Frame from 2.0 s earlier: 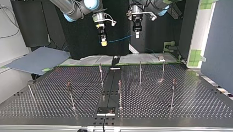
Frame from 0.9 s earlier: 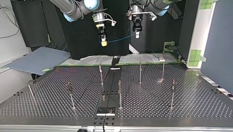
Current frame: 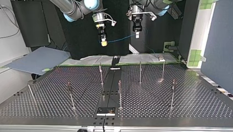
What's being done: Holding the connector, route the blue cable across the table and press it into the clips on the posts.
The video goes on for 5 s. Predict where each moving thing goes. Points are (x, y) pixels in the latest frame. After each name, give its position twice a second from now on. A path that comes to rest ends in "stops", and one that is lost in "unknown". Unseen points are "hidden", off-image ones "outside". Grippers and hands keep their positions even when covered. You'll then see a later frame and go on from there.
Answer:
blue cable with connector: (133, 35) (133, 35) (133, 35) (133, 35) (133, 35) (133, 35) (134, 34) (135, 33) (136, 33) (137, 35) (140, 42)
robot's left gripper: (137, 37) (137, 37) (137, 37) (137, 37) (137, 37) (137, 38) (137, 38) (141, 34) (141, 35) (141, 36) (146, 44)
robot's right gripper: (105, 44) (105, 44) (105, 44) (105, 44) (105, 44) (105, 44) (105, 44) (108, 42) (108, 36) (110, 42) (114, 49)

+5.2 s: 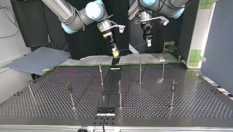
blue cable with connector: (141, 45) (148, 53) (153, 59) (158, 65) (163, 71) (167, 76) (169, 80) (169, 81) (168, 85) (167, 87) (167, 86)
robot's left gripper: (149, 46) (163, 54) (170, 60) (176, 67) (181, 72) (186, 80) (188, 85) (196, 92) (188, 95) (186, 93) (187, 91)
robot's right gripper: (116, 53) (123, 59) (127, 65) (131, 69) (135, 76) (136, 80) (138, 82) (137, 87) (135, 92) (135, 92) (135, 89)

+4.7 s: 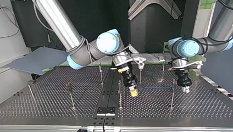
blue cable with connector: (167, 87) (167, 86) (166, 85) (166, 85) (166, 84) (166, 84) (166, 84) (165, 84) stops
robot's left gripper: (187, 92) (186, 89) (181, 80) (181, 77) (181, 74) (170, 71) (168, 83) (165, 87) (167, 94) (166, 94) (165, 88)
robot's right gripper: (135, 91) (134, 88) (134, 87) (134, 86) (134, 86) (134, 86) (133, 86) (131, 87) (131, 87) (131, 87) (129, 85)

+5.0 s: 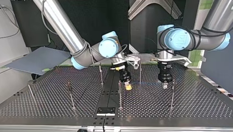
blue cable with connector: (163, 84) (160, 75) (156, 66) (155, 62) (154, 62) (153, 61) (152, 63) (152, 68) (152, 73) (152, 71) (152, 70)
robot's left gripper: (165, 88) (161, 79) (156, 69) (152, 64) (151, 64) (149, 65) (148, 65) (150, 72) (153, 78) (153, 76) (152, 74)
robot's right gripper: (129, 85) (128, 78) (126, 69) (124, 64) (121, 65) (121, 66) (120, 65) (117, 68) (114, 72) stops

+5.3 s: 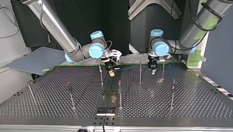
blue cable with connector: (152, 69) (152, 64) (152, 63) (152, 63) (152, 63) stops
robot's left gripper: (152, 72) (150, 64) (146, 59) (137, 58) (131, 63) (132, 67) (131, 68) stops

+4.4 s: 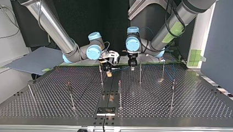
blue cable with connector: (151, 65) (151, 65) (151, 65) (151, 66) (149, 67) (148, 68) (148, 71) (148, 74) (148, 79) (147, 86) (146, 91)
robot's left gripper: (133, 70) (132, 70) (132, 71) (134, 73) (132, 74) (132, 76) (131, 80) (132, 84) (132, 90) (138, 99) (140, 99)
robot's right gripper: (110, 72) (110, 72) (110, 75) (106, 78) (101, 81) (100, 83) (99, 83) (98, 86) (98, 86) (92, 90) (88, 92)

